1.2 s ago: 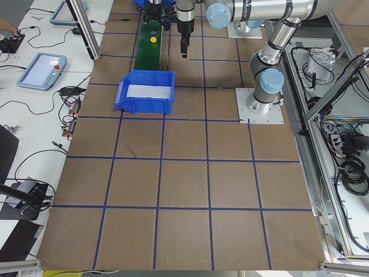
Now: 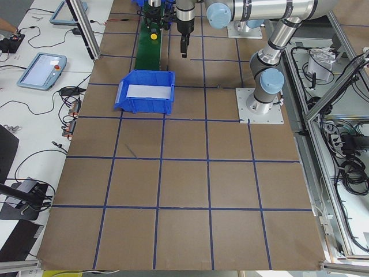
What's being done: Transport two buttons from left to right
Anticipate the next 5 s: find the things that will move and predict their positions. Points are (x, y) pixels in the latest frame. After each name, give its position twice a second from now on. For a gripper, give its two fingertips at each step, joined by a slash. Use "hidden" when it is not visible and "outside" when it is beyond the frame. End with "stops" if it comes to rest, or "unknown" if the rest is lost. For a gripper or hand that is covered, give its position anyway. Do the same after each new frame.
yellow push button: (154, 35) (151, 24) (149, 16) hidden hidden hidden hidden hidden hidden hidden hidden
robot's right gripper: (160, 33)/(150, 32) (156, 29)/(151, 28) (152, 4)/(147, 2) outside outside outside outside outside stops

